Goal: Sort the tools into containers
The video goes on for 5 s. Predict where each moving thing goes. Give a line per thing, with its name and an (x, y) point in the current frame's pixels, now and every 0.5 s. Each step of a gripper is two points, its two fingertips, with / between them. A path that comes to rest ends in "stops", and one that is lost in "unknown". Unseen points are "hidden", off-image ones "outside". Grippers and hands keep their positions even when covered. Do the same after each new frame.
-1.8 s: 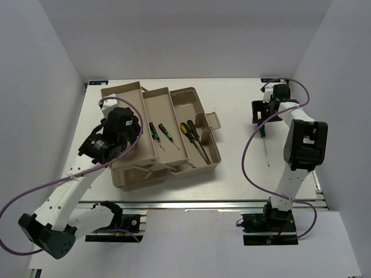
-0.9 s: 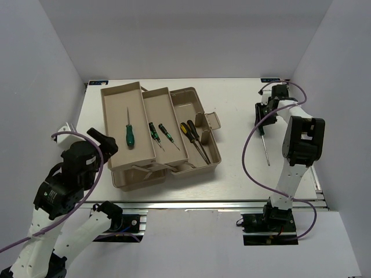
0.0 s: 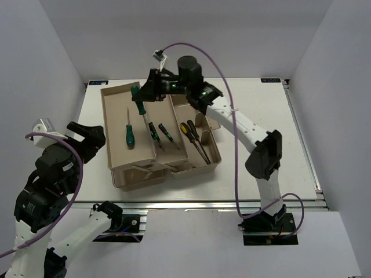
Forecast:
beige toolbox with translucent lid: (159, 136) (159, 136) (159, 136) (159, 136) (159, 136) (159, 136) (165, 131) (179, 127) (190, 125) (196, 122) (199, 121)
long green-handled screwdriver: (144, 119) (132, 127) (134, 132) (134, 134) (134, 134) (134, 134) (146, 127) (173, 120) (189, 117) (198, 117) (209, 119)
short green-handled screwdriver: (129, 128) (129, 128) (128, 128) (127, 129) (127, 129) (127, 129) (138, 124) (164, 117) (182, 113) (192, 112) (202, 113)
small black-green precision screwdriver: (169, 137) (169, 137) (170, 137) (170, 137) (170, 137) (170, 137) (178, 131) (201, 126) (217, 126) (224, 127) (230, 130)
small black-green precision screwdriver: (157, 137) (157, 137) (157, 137) (157, 137) (157, 137) (157, 137) hidden (203, 125) (208, 125) (217, 127) (226, 130)
yellow-black screwdriver: (194, 142) (194, 142) (194, 142) hidden (194, 142) (194, 142) (203, 136) hidden hidden hidden hidden
yellow-black screwdriver: (199, 141) (199, 141) (199, 141) hidden (199, 141) (199, 141) (206, 135) (219, 134) hidden hidden hidden
robot's left gripper: (85, 140)/(100, 126) (89, 141)/(105, 128) (90, 143)/(106, 130) (92, 145)/(108, 132) (87, 149)/(101, 135) (84, 152)/(98, 138) (92, 153)/(106, 141) (114, 163)/(118, 159) (138, 172)/(141, 169) (148, 155)/(151, 151) (159, 147)/(161, 142)
robot's right gripper: (133, 98)/(135, 97) (121, 105)/(126, 105) (131, 96)/(139, 90) (158, 156)/(158, 156) (154, 188)/(150, 180) (138, 192)/(134, 182) (141, 182)/(141, 182) (162, 171)/(162, 171) (164, 170)/(164, 170) (164, 170)/(164, 166) (167, 170)/(167, 154)

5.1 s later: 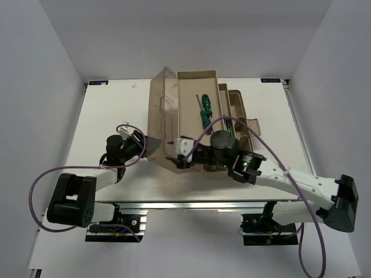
beige toolbox with translucent lid: (199, 122) (205, 123) (213, 118) (201, 118) (187, 118) stops
long green-handled screwdriver: (210, 120) (217, 120) (227, 122) (215, 123) (198, 120) stops
short green-handled screwdriver: (203, 114) (209, 115) (220, 116) (207, 118) (192, 115) stops
robot's left gripper: (160, 145)/(162, 140) (162, 135)/(163, 131) (177, 109)/(178, 106) (194, 114)/(195, 110) (147, 109)/(151, 105) (141, 123)/(148, 118) (153, 122)/(160, 118) (155, 121)/(161, 116) (157, 120)/(163, 116) stops
robot's right gripper: (165, 155)/(167, 142) (240, 85)/(247, 83) (260, 142)/(262, 142) (235, 140)/(237, 140) (211, 133)/(214, 132) (234, 133)/(237, 132) (219, 124)/(220, 124) (216, 116)/(217, 116) (212, 127)/(214, 127) (210, 126)/(210, 128) (210, 127)/(210, 128)

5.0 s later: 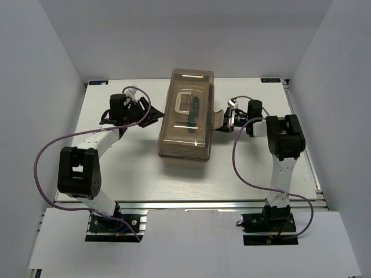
beige toolbox with translucent lid: (187, 117) (191, 115) (191, 115) (191, 115) (191, 115) (192, 115) (193, 115) (194, 115) (201, 116) (205, 116) (205, 116)
long green-handled screwdriver: (195, 119) (199, 118) (199, 118) (199, 118) (199, 118) (200, 118) (201, 118) (202, 117) (208, 116) (213, 116) (213, 116)
short green-handled screwdriver: (192, 114) (194, 112) (194, 112) (194, 112) (194, 112) (195, 112) (196, 112) (196, 112) (202, 112) (207, 112) (207, 112)
robot's left gripper: (158, 119)/(164, 115) (162, 120)/(167, 115) (162, 117)/(167, 113) (162, 117)/(167, 112) (162, 116)/(167, 112) (163, 117)/(169, 112) (164, 117)/(169, 113) (164, 117)/(169, 113) (172, 120)/(178, 116) (174, 120)/(180, 116) (158, 112)/(165, 106)
robot's right gripper: (210, 126)/(210, 127) (211, 122)/(213, 122) (217, 118)/(220, 116) (217, 120)/(220, 118) (217, 119)/(219, 118) (218, 117)/(220, 115) (214, 110)/(217, 109) (214, 110)/(217, 109) (224, 105)/(224, 104) (228, 105)/(229, 105) (231, 102)/(232, 101)

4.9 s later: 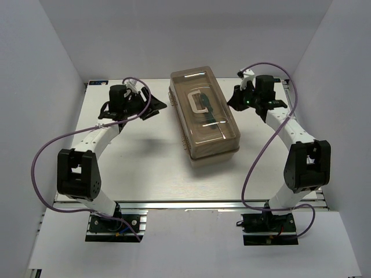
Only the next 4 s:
beige toolbox with translucent lid: (205, 116) (205, 116) (196, 117) (192, 118) (191, 118) (193, 118) (188, 120) (143, 130) (138, 131)
long green-handled screwdriver: (213, 116) (213, 116) (203, 119) (199, 120) (199, 120) (200, 121) (196, 122) (150, 130) (135, 139)
short green-handled screwdriver: (207, 112) (207, 112) (198, 114) (195, 115) (194, 115) (196, 116) (192, 117) (142, 125) (121, 133)
robot's left gripper: (159, 112)/(166, 106) (156, 117)/(165, 110) (157, 118)/(165, 111) (156, 119)/(165, 112) (158, 119)/(166, 112) (160, 124)/(168, 117) (123, 108)/(136, 98) (101, 132)/(113, 122) (121, 131)/(134, 123)
robot's right gripper: (229, 103)/(230, 102) (235, 113)/(235, 113) (223, 111)/(223, 111) (236, 110)/(236, 110) (219, 117)/(219, 117) (215, 108)/(216, 108) (214, 108)/(221, 103) (167, 122)/(173, 112) (200, 115)/(212, 106)

